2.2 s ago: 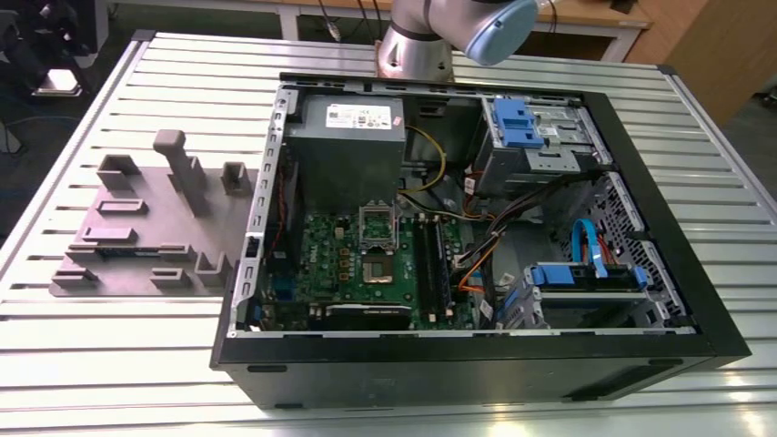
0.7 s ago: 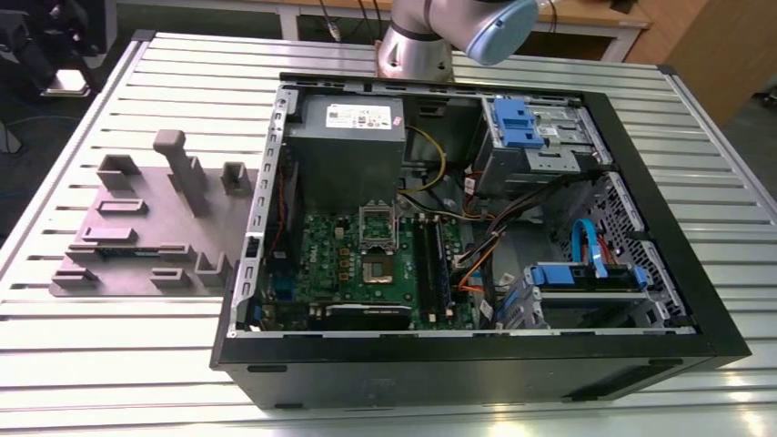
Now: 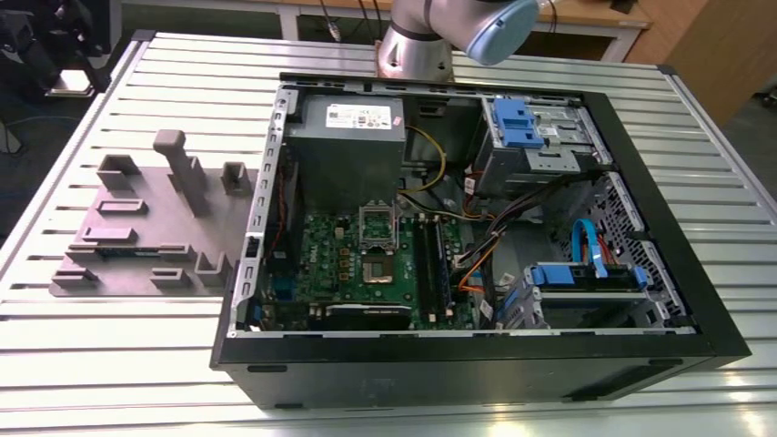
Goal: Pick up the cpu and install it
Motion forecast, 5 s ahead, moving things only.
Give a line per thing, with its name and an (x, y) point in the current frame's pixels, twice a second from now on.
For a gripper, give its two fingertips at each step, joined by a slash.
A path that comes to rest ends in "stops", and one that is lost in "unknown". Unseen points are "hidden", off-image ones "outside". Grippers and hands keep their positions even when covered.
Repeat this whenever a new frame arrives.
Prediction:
square silver CPU: (73, 83) (76, 83) (79, 83) (82, 83) (86, 84) (91, 84) (102, 85) (112, 85) (122, 85) (132, 86) (140, 87)
gripper: (103, 99)/(59, 97) (106, 99)/(62, 98) (108, 99)/(65, 98) (112, 99)/(68, 98) (115, 99)/(72, 98) (122, 99)/(78, 98) (131, 100)/(87, 98) (142, 100)/(99, 98) (149, 100)/(106, 98) (161, 100)/(118, 98) (169, 100)/(127, 98)

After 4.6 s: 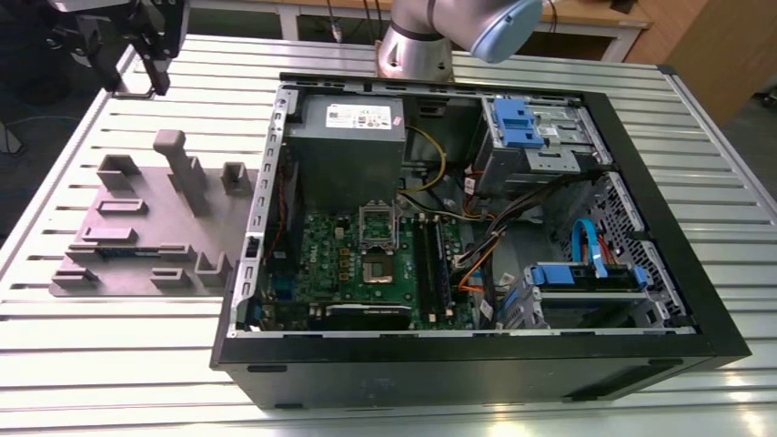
square silver CPU: (134, 86) (142, 87) (151, 87) (159, 87) (167, 87) (173, 87) (180, 89) (186, 89) (193, 89) (199, 89) (205, 90)
gripper: (163, 100)/(120, 98) (171, 100)/(128, 98) (179, 100)/(137, 98) (186, 100)/(144, 98) (193, 101)/(151, 99) (200, 101)/(158, 99) (206, 101)/(164, 99) (212, 101)/(171, 99) (219, 101)/(177, 99) (225, 101)/(183, 99) (231, 101)/(189, 99)

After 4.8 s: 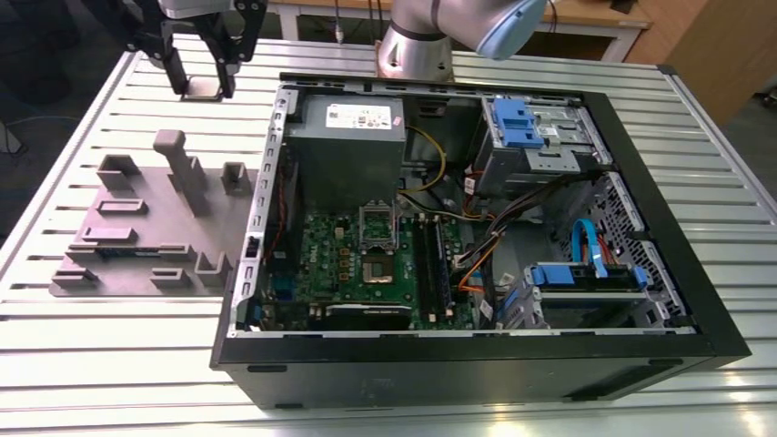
square silver CPU: (203, 90) (209, 90) (215, 90) (222, 90) (228, 90) (235, 92) (243, 93) (252, 95) (260, 97) (269, 98) (286, 99)
gripper: (228, 101)/(187, 99) (234, 101)/(193, 99) (240, 101)/(199, 99) (246, 101)/(205, 99) (252, 101)/(211, 99) (261, 102)/(221, 100) (267, 105)/(226, 103) (268, 108)/(227, 106) (276, 109)/(234, 107) (291, 110)/(251, 108) (308, 110)/(268, 108)

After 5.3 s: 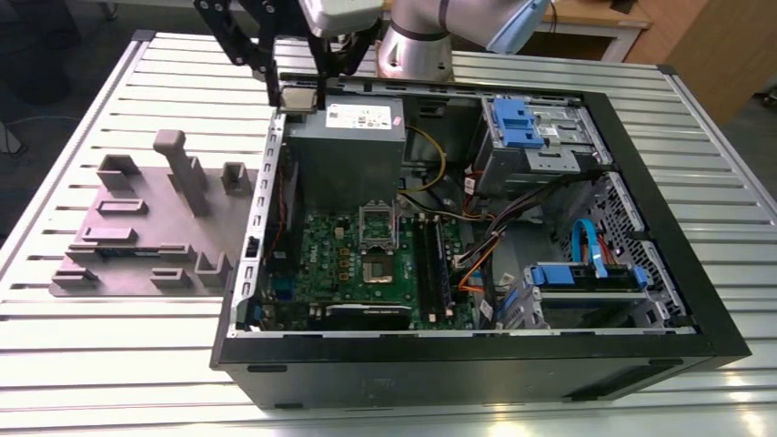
square silver CPU: (297, 100) (311, 100) (324, 102) (336, 103) (347, 105) (358, 108) (369, 110) (382, 111) stops
gripper: (319, 110)/(278, 108) (335, 110)/(295, 108) (343, 111)/(303, 108) (360, 111)/(320, 109) (379, 111)/(340, 109) (385, 115)/(346, 113) (390, 118)/(351, 116) (404, 119)/(365, 117) stops

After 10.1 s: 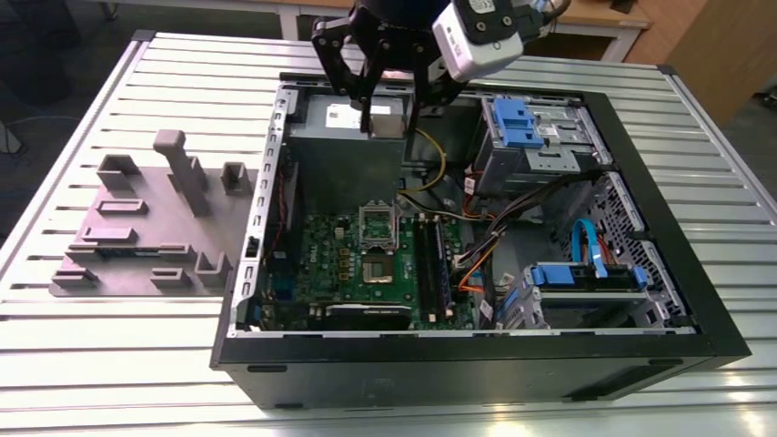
square silver CPU: (386, 127) (386, 129) (386, 130) (386, 130) (386, 130) (386, 132) (385, 139) (385, 155) (385, 171) stops
gripper: (407, 133)/(369, 132) (407, 136)/(369, 134) (407, 137)/(368, 135) (407, 137)/(368, 135) (407, 137)/(368, 135) (406, 138)/(368, 136) (405, 147)/(367, 145) (405, 163)/(368, 162) (406, 178)/(368, 176) stops

